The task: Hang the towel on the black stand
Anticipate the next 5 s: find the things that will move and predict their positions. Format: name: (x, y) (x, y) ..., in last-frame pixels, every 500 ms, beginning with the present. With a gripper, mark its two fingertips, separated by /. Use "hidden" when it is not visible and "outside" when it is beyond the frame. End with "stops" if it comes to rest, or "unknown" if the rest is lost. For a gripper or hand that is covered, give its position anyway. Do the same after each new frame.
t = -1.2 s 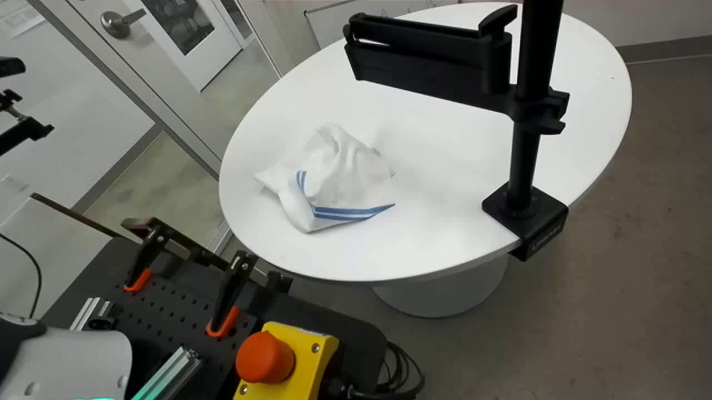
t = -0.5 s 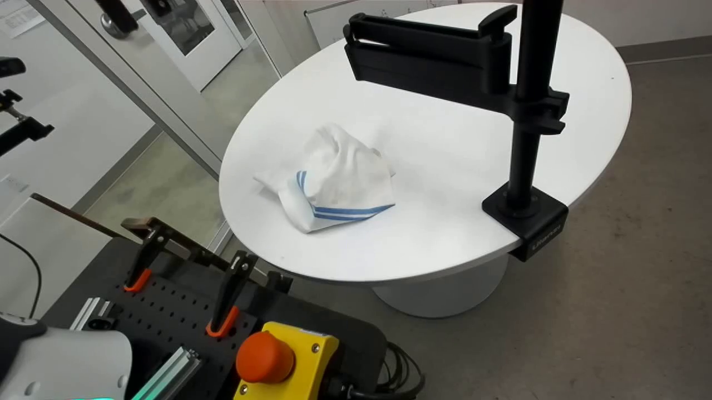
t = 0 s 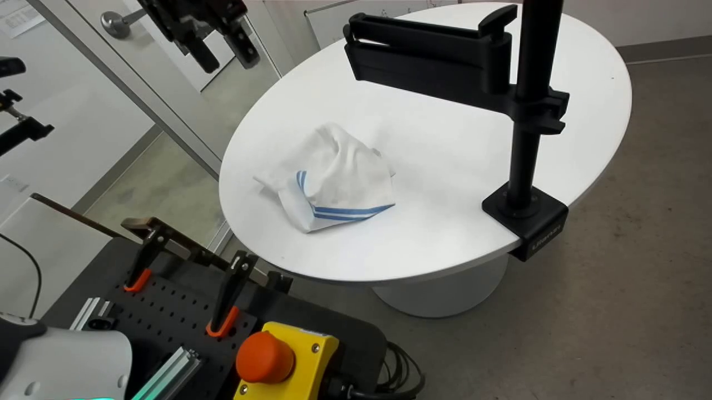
white towel with blue stripes: (327, 180) (327, 180) (327, 180) (327, 180) (327, 180) (327, 178) (327, 174) (308, 155) (274, 117) (258, 63) (288, 40)
gripper: (253, 64)/(217, 70) (302, 115)/(263, 114) (342, 142)/(301, 146) (364, 150)/(325, 158) (363, 165)/(332, 172) (354, 182)/(344, 184) (346, 166)/(345, 166) (307, 133)/(306, 133) (241, 62)/(240, 61) outside outside

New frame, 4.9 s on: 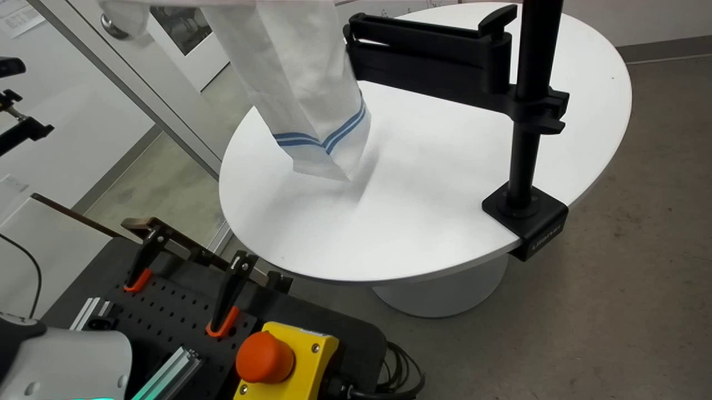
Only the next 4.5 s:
white towel with blue stripes: (274, 42) (328, 34) (384, 50) (407, 59) (423, 68) (426, 76) (428, 85) (430, 94) (434, 102) (435, 104)

